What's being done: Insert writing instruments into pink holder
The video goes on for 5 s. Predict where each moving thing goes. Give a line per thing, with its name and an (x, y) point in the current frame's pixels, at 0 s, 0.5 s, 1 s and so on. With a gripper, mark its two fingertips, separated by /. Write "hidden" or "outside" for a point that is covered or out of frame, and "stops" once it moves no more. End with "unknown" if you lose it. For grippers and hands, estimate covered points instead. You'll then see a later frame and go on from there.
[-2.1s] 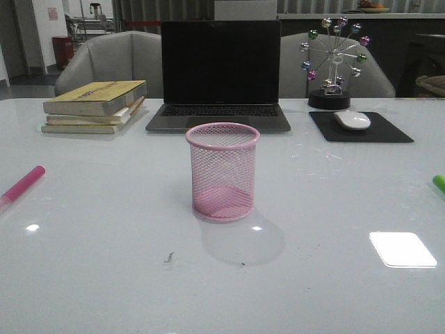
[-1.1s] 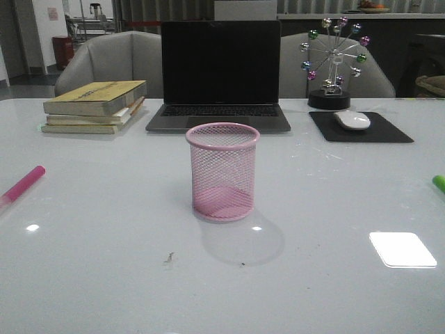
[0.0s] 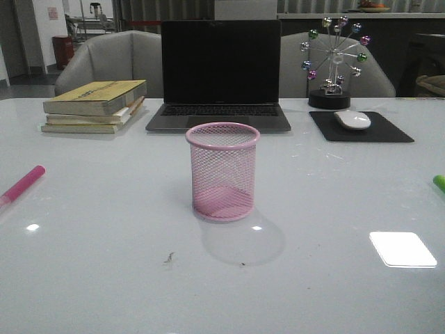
green highlighter pen: (441, 184) (441, 184) (441, 184) (441, 184) (442, 184) (427, 141) (310, 73) (219, 77) (215, 157) stops
right gripper: outside outside outside (428, 188)/(444, 188) (427, 188)/(444, 188) (406, 127)/(424, 126) (299, 42)/(308, 43) (197, 38)/(195, 50) (213, 61)/(210, 83) outside outside

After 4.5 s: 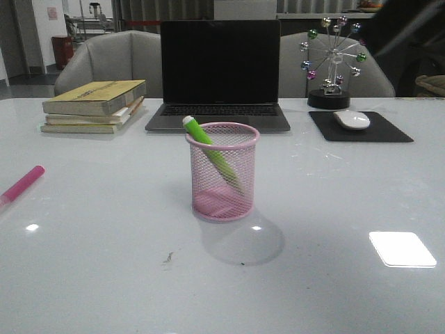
pink highlighter pen: (20, 188) (20, 188) (20, 188) (20, 188) (20, 188) (17, 189) (8, 150) (44, 100) (130, 128) (216, 156) (229, 160)
left gripper: outside outside outside (45, 174)/(1, 172) (47, 179)/(5, 177) (43, 182)/(13, 180) (31, 139)/(13, 138) (70, 65)/(54, 62) (164, 63)/(153, 56) (258, 62)/(252, 51) outside

